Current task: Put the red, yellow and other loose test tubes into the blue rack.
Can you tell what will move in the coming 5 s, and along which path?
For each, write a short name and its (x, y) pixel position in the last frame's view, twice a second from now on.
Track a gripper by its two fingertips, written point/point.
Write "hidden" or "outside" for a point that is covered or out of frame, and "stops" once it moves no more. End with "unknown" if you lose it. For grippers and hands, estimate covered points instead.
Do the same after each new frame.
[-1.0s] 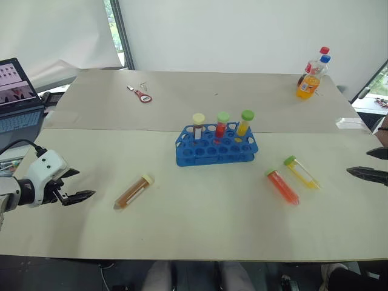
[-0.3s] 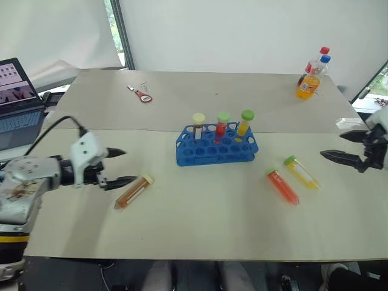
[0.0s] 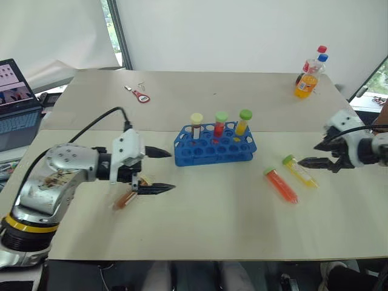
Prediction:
yellow test tube with green cap: (303, 173) (303, 173) (300, 167) (277, 145) (251, 134) (245, 134) (245, 142) (250, 143) stops
red test tube with green cap: (283, 186) (283, 186) (283, 186) (283, 186) (283, 186) (283, 186) (283, 186) hidden (283, 186) (283, 186) (262, 167)
left gripper: (172, 155)/(176, 186) (206, 165)/(205, 201) (209, 159)/(210, 195) (201, 150)/(205, 183) (195, 146)/(200, 176) (193, 144)/(202, 174) (200, 142)/(211, 169) (204, 145)/(214, 173) (208, 159)/(212, 191) (209, 170)/(208, 205) (190, 163)/(192, 196)
right gripper: (313, 148)/(297, 162) (301, 161)/(289, 175) (298, 160)/(289, 169) (278, 139)/(268, 145) (257, 127)/(244, 131) (252, 126)/(237, 129) (252, 136)/(233, 137) (271, 147)/(253, 151) (283, 167)/(270, 173) (283, 178)/(271, 186) (263, 162)/(252, 168)

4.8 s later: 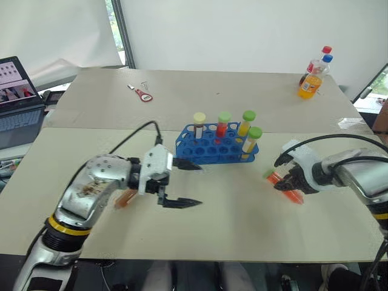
red test tube with green cap: (284, 187) (228, 138) (224, 134) (221, 134) (221, 140) (222, 143) (227, 143) stops
brown test tube with pale yellow cap: (133, 192) (133, 192) (133, 192) (133, 192) (133, 192) (133, 192) (135, 191) (137, 189) (172, 151) (203, 129) (209, 132)
left gripper: (202, 169)/(202, 202) (171, 155)/(175, 186) (178, 148)/(186, 177) (183, 141)/(195, 168) (167, 142)/(181, 165) (143, 166)/(156, 186) (135, 180)/(148, 198) (139, 180)/(148, 193) (173, 143)/(181, 152) (202, 121)/(212, 128) (203, 125)/(214, 134)
right gripper: (282, 180)/(273, 187) (233, 134)/(219, 139) (230, 128)/(215, 132) (228, 130)/(214, 130) (237, 137)/(219, 142) (234, 158)/(221, 176) (236, 185)/(234, 211) (243, 186)/(242, 214) (248, 167)/(244, 194) (258, 162)/(247, 186) (270, 162)/(253, 183)

